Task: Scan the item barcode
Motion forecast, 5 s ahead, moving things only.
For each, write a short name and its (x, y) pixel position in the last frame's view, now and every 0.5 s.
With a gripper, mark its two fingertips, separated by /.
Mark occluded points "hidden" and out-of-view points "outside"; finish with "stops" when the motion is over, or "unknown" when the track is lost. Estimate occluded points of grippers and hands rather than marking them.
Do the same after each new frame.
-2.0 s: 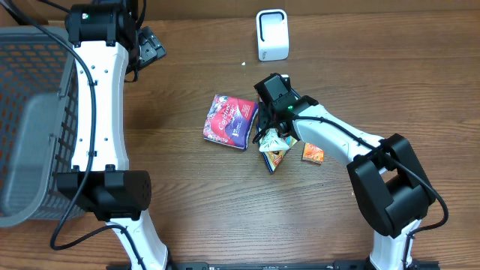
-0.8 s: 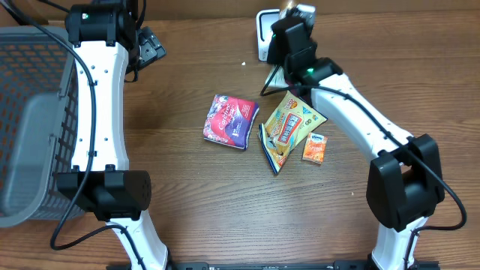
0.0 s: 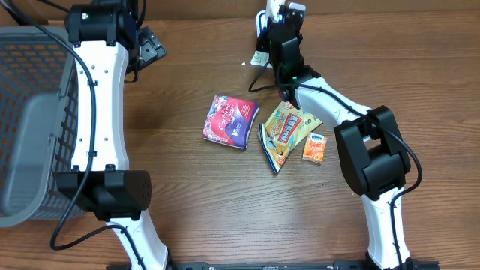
white tube: (268, 34) (348, 50) (429, 67) hidden (478, 118) (477, 124) (476, 128) stops
robot's right gripper: (273, 20)/(275, 20) (308, 7)/(310, 7) (448, 30)/(450, 30) outside outside outside outside outside (341, 75)/(368, 97) (325, 138)/(345, 147) (303, 153)/(319, 154)

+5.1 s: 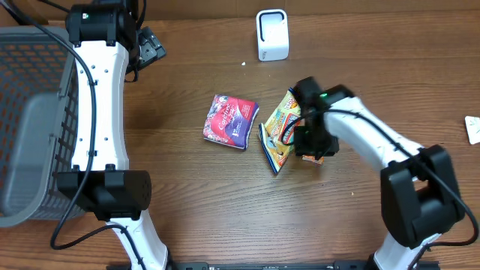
yellow snack bag: (289, 129) (289, 129) (289, 129) (275, 130) (267, 132) (267, 133) (298, 127) (311, 124) (308, 129) (300, 139) (299, 141)
small orange tissue pack: (314, 148) (319, 151) (324, 151) (288, 135) (270, 132) (269, 135) (295, 133) (305, 133) (291, 145) (277, 156) (275, 158)
robot's right gripper: (301, 155)/(317, 155) (307, 155)/(321, 153) (318, 151)/(319, 150) (288, 116)/(288, 116) (269, 117)/(269, 117) (269, 137)/(269, 137) (299, 129)/(310, 134) (308, 127)/(323, 130) (294, 143)/(309, 146) (276, 147)/(294, 149) (274, 142)/(289, 131)

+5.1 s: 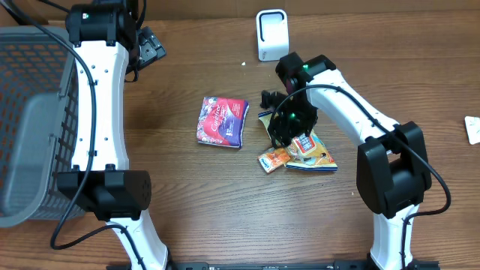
yellow snack bag: (299, 141) (299, 141) (306, 141) (308, 136) (310, 134) (303, 143) (301, 146) (301, 146) (298, 151) (298, 151) (300, 155)
small orange tissue pack: (275, 158) (275, 158) (285, 168) (295, 166) (299, 166) (285, 178) (279, 182) (279, 182) (275, 186) stops
robot's right gripper: (276, 151)/(291, 138) (264, 156)/(275, 137) (274, 162)/(282, 152) (299, 153)/(314, 144) (298, 121)/(319, 115) (314, 124)/(326, 124) (339, 128)/(350, 130) (302, 126)/(312, 127) (312, 137)/(321, 138) (314, 127)/(325, 129) (292, 152)/(313, 147)

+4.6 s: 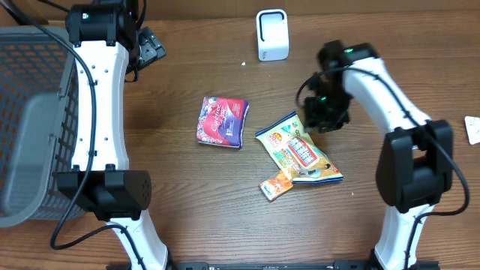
yellow snack bag: (298, 151) (300, 156) (321, 124) (327, 116) (325, 117) (332, 122) (338, 128) (341, 130) (347, 132) (352, 133) (353, 133)
robot's right gripper: (304, 133)/(317, 133) (294, 153)/(312, 149) (322, 121)/(331, 123) (325, 117)/(341, 120) (334, 116)/(334, 116) (330, 113)/(330, 113) (334, 132)/(334, 132) (343, 98)/(343, 98) (341, 118)/(341, 118) (360, 117)/(361, 117) (364, 135)/(364, 135)

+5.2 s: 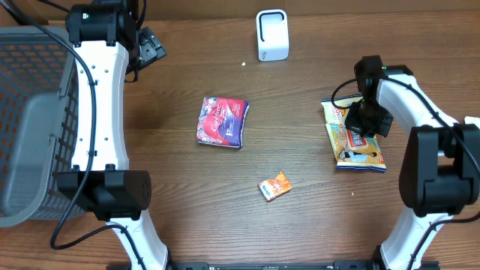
yellow snack bag: (353, 133) (352, 139) (352, 139) (340, 121) (329, 103) (317, 86) (300, 65) (283, 45) (266, 25) (265, 18) (301, 20)
robot's right gripper: (361, 137)/(361, 137) (354, 131)/(368, 135) (336, 129)/(366, 134) (352, 136)/(353, 137) (328, 111)/(328, 112) (315, 83)/(315, 84) (312, 77)/(312, 77) (301, 60)/(302, 60) (278, 15)/(279, 15) (277, 14)/(278, 14) (299, 17)/(300, 17)

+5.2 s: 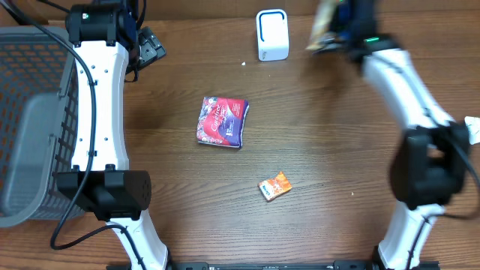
yellow snack bag: (325, 21) (406, 54) (472, 82) (475, 87) stops
small orange tissue pack: (275, 186) (275, 186) (275, 186) (275, 186) (275, 186) (275, 186) (275, 186) (275, 186) (281, 181) (299, 168) (318, 151)
robot's right gripper: (352, 14)/(353, 14) outside outside outside (464, 46)/(475, 77) (319, 102)/(342, 107) (272, 178)/(298, 168) (276, 180)/(292, 173) (281, 185)/(289, 182) (314, 155)/(314, 155) (327, 146)/(341, 153)

